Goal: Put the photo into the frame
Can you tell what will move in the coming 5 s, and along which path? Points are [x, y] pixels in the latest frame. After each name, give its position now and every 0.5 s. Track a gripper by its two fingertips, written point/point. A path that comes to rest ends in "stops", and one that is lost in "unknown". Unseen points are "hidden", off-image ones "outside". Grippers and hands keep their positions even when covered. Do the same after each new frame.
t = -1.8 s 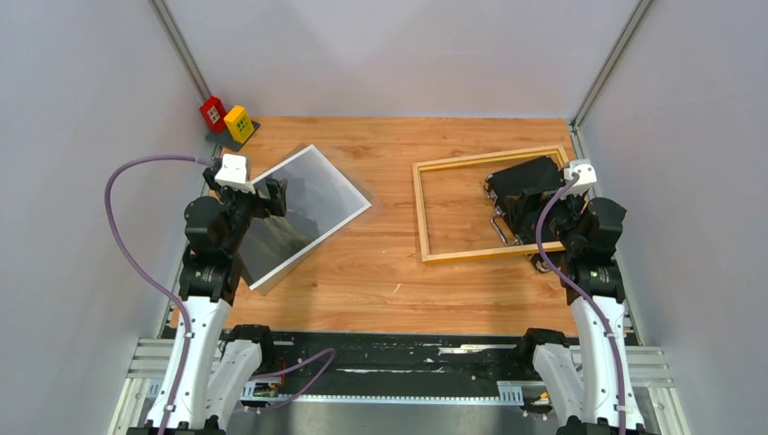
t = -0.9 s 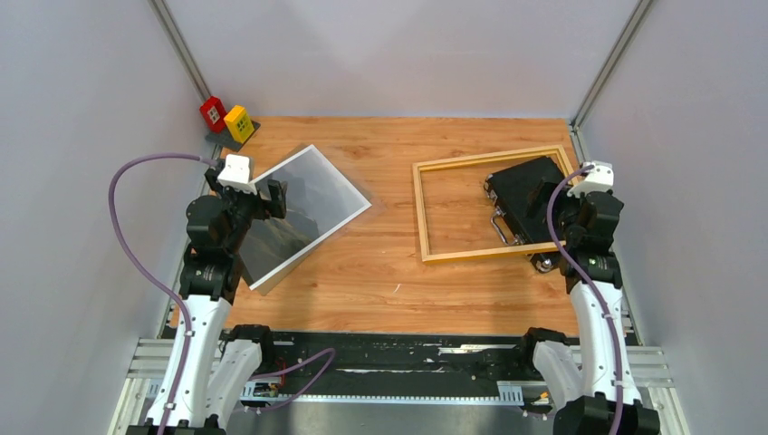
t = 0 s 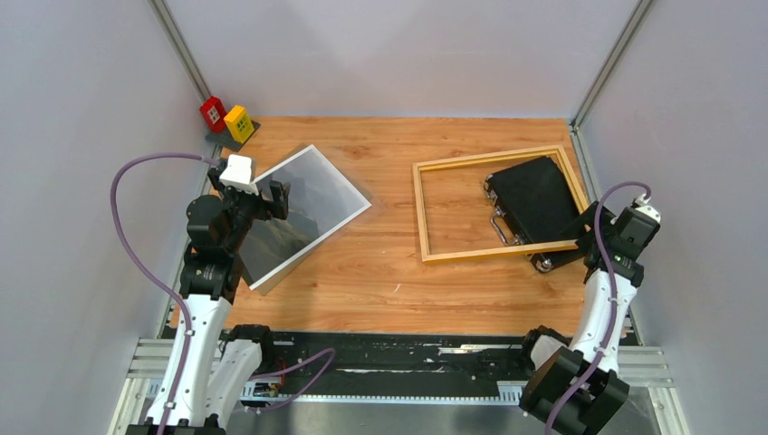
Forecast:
wooden picture frame: [498, 203] [498, 203] [497, 196] [497, 212] [491, 222] [462, 207] stops
robot's left gripper: [249, 175]/[287, 182] [250, 175]/[288, 183] [251, 175]/[289, 183] [252, 175]/[289, 183] [254, 175]/[291, 184] [254, 176]/[291, 184] [254, 176]/[291, 184] [235, 163]/[274, 171] [229, 166]/[261, 172] [237, 179]/[263, 181] [242, 179]/[267, 183]
robot's right gripper: [569, 227]/[597, 251] [565, 233]/[584, 252] [573, 225]/[584, 235] [588, 206]/[589, 207] [568, 181]/[569, 182] [524, 152]/[526, 153] [515, 154]/[537, 158] [470, 135]/[501, 130] [365, 206]/[383, 183] [355, 236]/[369, 213] [353, 242]/[367, 221]

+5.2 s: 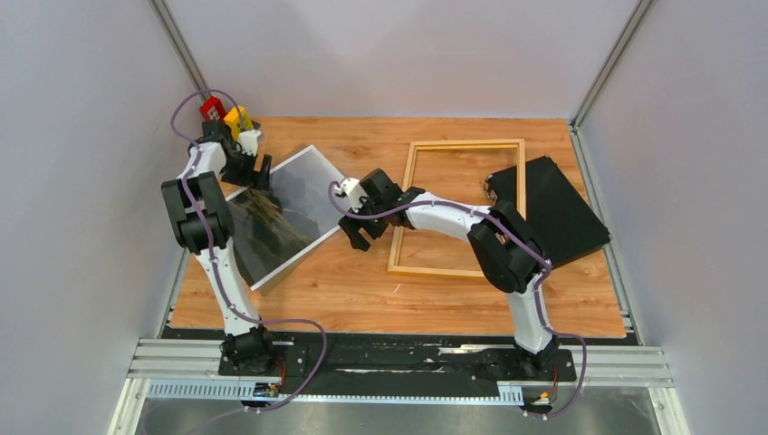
landscape photo: [288, 213] [296, 223] [309, 228] [317, 231] stops
clear plastic sheet: [292, 214] [300, 223] [312, 228] [319, 230] stops
robot's left gripper: [246, 186]/[270, 191] [253, 203]/[276, 209] [261, 218]/[282, 222] [255, 211]/[280, 213] [259, 203]/[283, 203] [267, 207]/[288, 206] [269, 210]/[289, 209] [271, 212]/[285, 212] [270, 215]/[286, 214] [271, 210]/[287, 211] [276, 205]/[289, 205]
robot's right gripper: [354, 246]/[369, 225] [359, 233]/[376, 218] [365, 215]/[383, 202] [373, 213]/[392, 201] [373, 211]/[394, 205] [367, 211]/[387, 209] [362, 211]/[380, 211] [363, 209]/[380, 209] stops

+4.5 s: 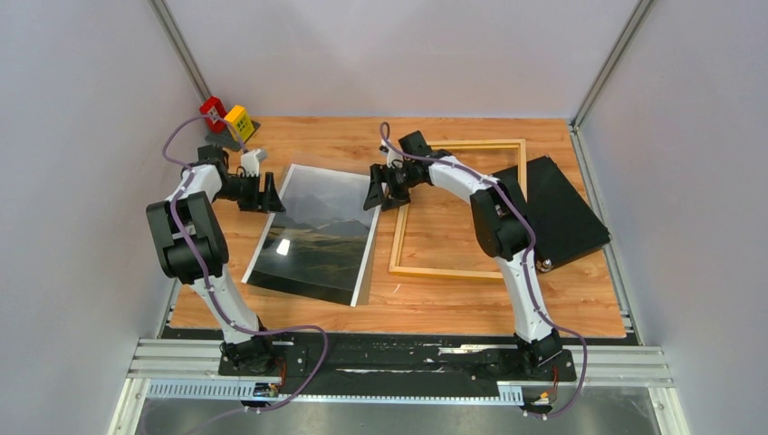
wooden picture frame: [463, 209] [463, 209] [463, 209] [463, 209] [463, 209] [463, 209] [463, 209] [463, 209] [463, 209] [449, 212] [424, 221]
landscape photo: [316, 232] [316, 232] [316, 233] [316, 233] [316, 233] [316, 233] [316, 233] [316, 233] [316, 233] [312, 234] [300, 236]
clear plastic sheet: [320, 228] [320, 227] [320, 226] [320, 224] [320, 221] [319, 203] [320, 179] [324, 165] [329, 162] stops
robot's left gripper: [271, 210]/[287, 211] [276, 205]/[289, 205] [286, 202]/[296, 200] [289, 203]/[293, 202] [289, 198]/[289, 198] [286, 186]/[286, 186] [288, 167]/[288, 167] [294, 154]/[294, 154] [296, 154]/[296, 154] [297, 160]/[297, 160] [296, 162]/[296, 162]
robot's right gripper: [365, 208]/[382, 209] [368, 207]/[384, 208] [365, 208]/[380, 209] [365, 209]/[380, 209] [377, 195]/[395, 192] [450, 164]/[476, 163] [499, 180]/[524, 182] [513, 186]/[534, 188] [518, 190]/[524, 191] [502, 190]/[508, 191] [477, 195]/[482, 195]

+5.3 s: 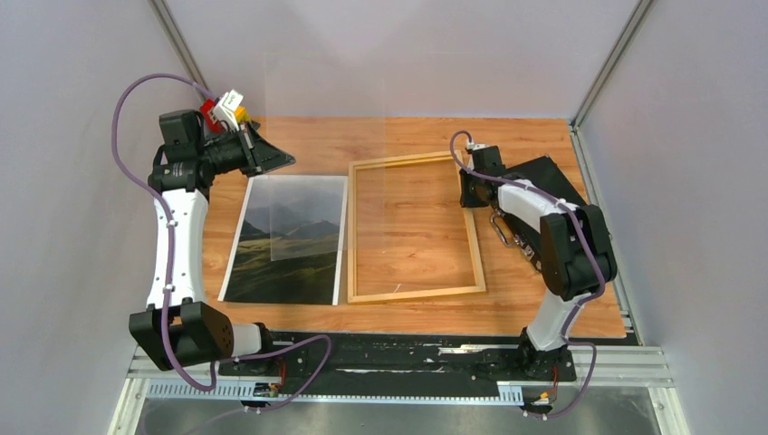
clear plastic sheet: [328, 159] [332, 160] [361, 166] [377, 173] [393, 183] [413, 196] [419, 201] [422, 206] [422, 209] stops
robot's left gripper: [295, 158]/[295, 158] [298, 159]/[298, 159] [329, 163]/[329, 163] [343, 163]/[343, 163] [354, 169]/[354, 169] [379, 184]/[379, 184] [389, 188]/[389, 188] [388, 190]/[388, 190] [388, 194]/[388, 194] stops
robot's right gripper: [463, 202]/[468, 202] [472, 203]/[478, 203] [470, 206]/[488, 207] [474, 198]/[494, 198] [473, 194]/[491, 194] [478, 207]/[493, 207] [482, 207]/[495, 209] [476, 218]/[486, 220] stops

